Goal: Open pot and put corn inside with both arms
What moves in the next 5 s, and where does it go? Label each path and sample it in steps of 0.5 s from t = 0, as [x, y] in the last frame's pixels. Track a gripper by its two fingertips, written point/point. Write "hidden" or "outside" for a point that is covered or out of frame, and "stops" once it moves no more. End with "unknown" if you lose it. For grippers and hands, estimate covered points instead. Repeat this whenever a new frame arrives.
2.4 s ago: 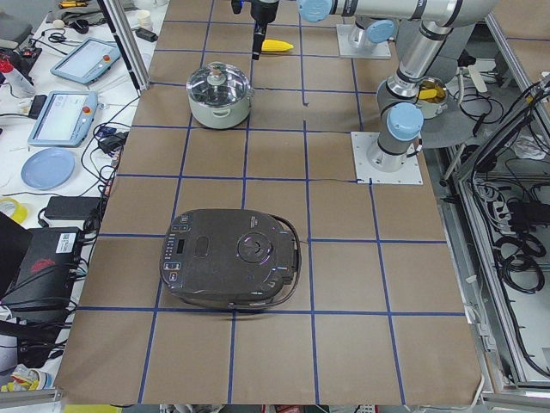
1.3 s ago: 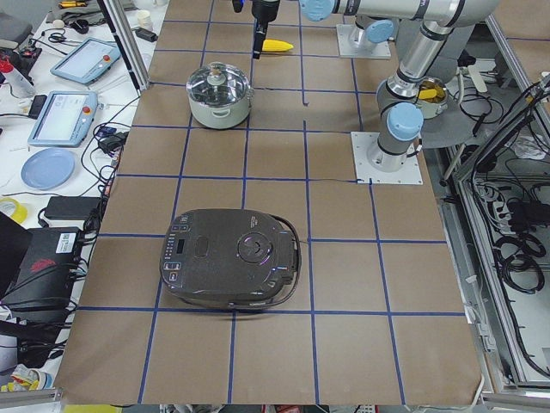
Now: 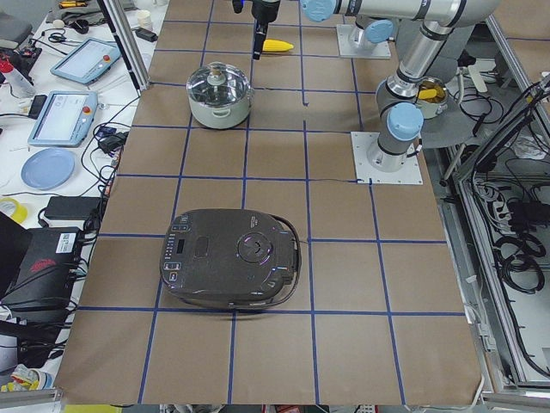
right gripper: [256, 59]/[258, 50] [257, 59]/[258, 50] [257, 59]/[259, 50] [257, 59]/[259, 50] [249, 64]/[250, 54] [235, 71]/[236, 61] [221, 78]/[222, 67] [215, 80]/[217, 70] [212, 82]/[214, 72] [209, 83]/[211, 74] [208, 80]/[210, 72]

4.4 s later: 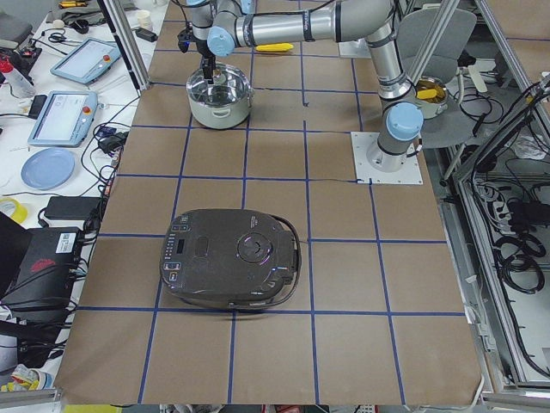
glass pot lid: [217, 83] [215, 83] [213, 83] [211, 112] [208, 153] [218, 171] [228, 176] stops
yellow corn cob: [273, 46] [273, 46] [273, 46] [273, 46] [273, 46] [273, 46] [273, 46] [273, 46] [267, 41] [251, 30] [235, 21]
left gripper: outside outside outside outside [249, 4]/[249, 1] [256, 21]/[256, 15] [264, 39]/[264, 32] [265, 44]/[265, 38] [261, 43]/[261, 38] [244, 32]/[245, 26] [228, 23]/[229, 17]
right gripper: [210, 83]/[211, 74] [209, 80]/[210, 72] [207, 77]/[209, 71] [205, 107]/[207, 101] [203, 149]/[204, 142] [213, 168]/[215, 161] [222, 172]/[224, 165] [221, 149]/[223, 139] [225, 123]/[227, 112] [240, 91]/[241, 81] [253, 62]/[254, 53]

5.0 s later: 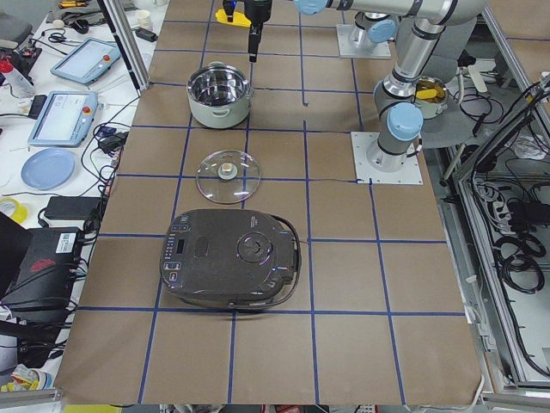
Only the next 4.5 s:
yellow corn cob: [236, 19] [224, 40] [211, 60] [214, 74] [216, 87] [218, 97] stops
left gripper: [229, 22]/[230, 15] [216, 42]/[217, 35] [203, 62]/[205, 55] [205, 70]/[206, 62] [206, 78]/[208, 69] [208, 84]/[209, 75] outside outside outside outside
right gripper: [253, 62]/[254, 52] [252, 64]/[254, 54] [251, 66]/[253, 56] [252, 67]/[254, 57] [253, 67]/[255, 57] [251, 70]/[253, 60] [239, 84]/[241, 74] [231, 94]/[233, 83] [238, 87]/[240, 77] [253, 71]/[254, 61]

